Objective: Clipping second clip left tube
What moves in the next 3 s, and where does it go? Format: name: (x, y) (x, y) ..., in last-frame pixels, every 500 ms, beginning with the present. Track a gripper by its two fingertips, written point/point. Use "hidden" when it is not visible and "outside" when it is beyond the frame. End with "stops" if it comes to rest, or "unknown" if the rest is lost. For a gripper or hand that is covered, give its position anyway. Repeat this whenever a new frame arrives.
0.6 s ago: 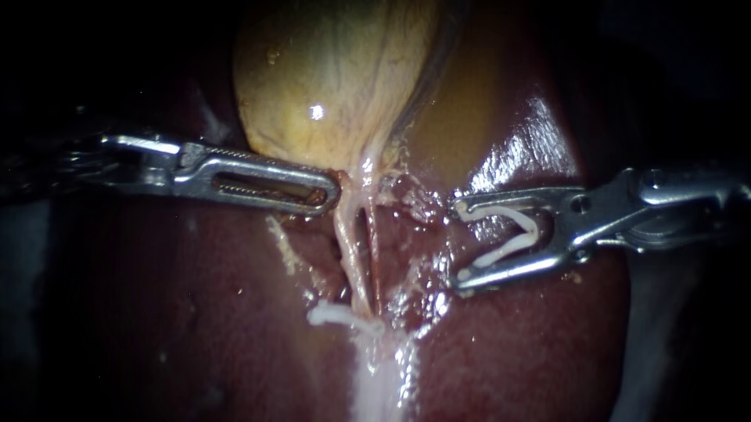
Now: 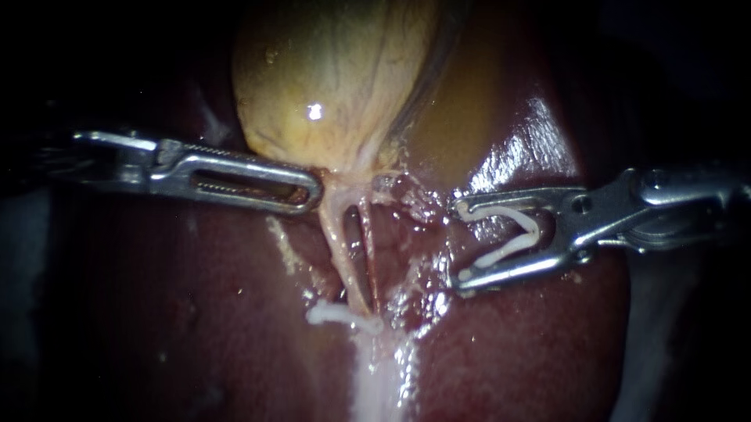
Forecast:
white surgical clip: (501, 240) (465, 251) (429, 261) (391, 282) (352, 303) (333, 306) (327, 302)
left gripper: (320, 186)/(317, 197) (312, 181)/(308, 190) (303, 175)/(299, 184) (305, 177)/(302, 186) (308, 179)/(305, 188) stops
right gripper: (455, 204)/(454, 286) (421, 216)/(417, 296) (386, 227)/(379, 306) (349, 251)/(341, 326) (312, 274)/(302, 346) (292, 292)/(286, 339) (283, 301)/(282, 323)

